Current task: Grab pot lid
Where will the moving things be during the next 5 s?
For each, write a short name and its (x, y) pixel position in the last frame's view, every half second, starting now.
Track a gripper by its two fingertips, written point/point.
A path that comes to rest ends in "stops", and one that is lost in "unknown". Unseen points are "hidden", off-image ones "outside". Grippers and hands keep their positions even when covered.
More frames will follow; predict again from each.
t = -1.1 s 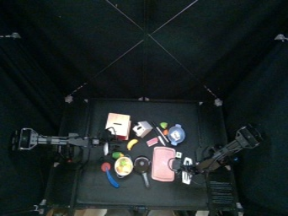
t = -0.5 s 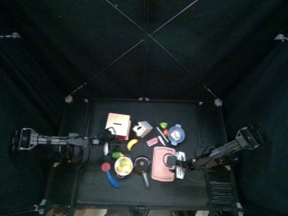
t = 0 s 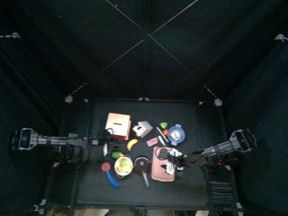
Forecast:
robot's left gripper: (122, 141)/(122, 150) (121, 143)/(120, 153) stops
robot's right gripper: (159, 167)/(162, 158) (150, 169)/(151, 160) (143, 170)/(143, 160) (142, 172)/(142, 162) (143, 170)/(143, 161) (143, 165)/(143, 157) (143, 163)/(143, 154) (142, 168)/(142, 159) stops

